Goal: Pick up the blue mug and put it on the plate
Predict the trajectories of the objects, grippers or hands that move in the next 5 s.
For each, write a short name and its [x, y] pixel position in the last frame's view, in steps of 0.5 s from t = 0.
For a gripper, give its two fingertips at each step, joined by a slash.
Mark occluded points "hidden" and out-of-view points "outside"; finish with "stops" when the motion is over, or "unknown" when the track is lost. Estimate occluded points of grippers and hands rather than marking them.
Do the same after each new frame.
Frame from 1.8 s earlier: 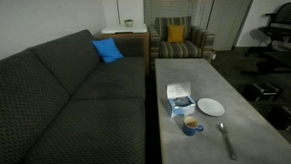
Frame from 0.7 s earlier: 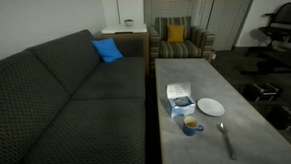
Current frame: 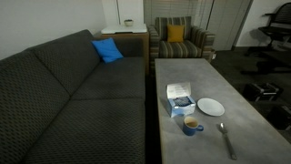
gripper: outside outside outside outside [289, 3]/outside [279, 15]/[281, 20] [265, 35]/[278, 44] [250, 62]/[261, 74] [229, 87]/[232, 98] [227, 87]/[231, 98] [217, 93]/[225, 108]

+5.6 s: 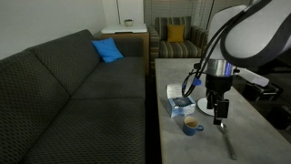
blue mug: [191, 126] [191, 126] [191, 126] [191, 126] [191, 126] [191, 126] [190, 125] [188, 123] [187, 123] [191, 121] [196, 120]
gripper: [209, 109]/[217, 123] [206, 116]/[213, 129] [198, 110]/[200, 124] [197, 113]/[197, 127] [199, 117]/[200, 131] [197, 118]/[199, 132] [194, 121]/[196, 132] [194, 124]/[195, 128] [194, 124]/[195, 126] [198, 123]/[198, 125] [204, 120]/[205, 122]

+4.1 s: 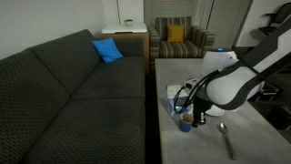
blue mug: [187, 123] [192, 121] [197, 120] [200, 118] [204, 114] [203, 110] [207, 106] [214, 101] [214, 101] [212, 101] [211, 102]
gripper: [194, 124]/[195, 126] [200, 122]/[200, 124] [205, 120]/[206, 122] [207, 119]/[207, 121] [212, 117]/[213, 119] [210, 113]/[210, 115] [215, 109]/[214, 111] [221, 105]/[221, 106] [221, 105]/[220, 106] [217, 111]/[217, 112] [218, 107]/[218, 108]

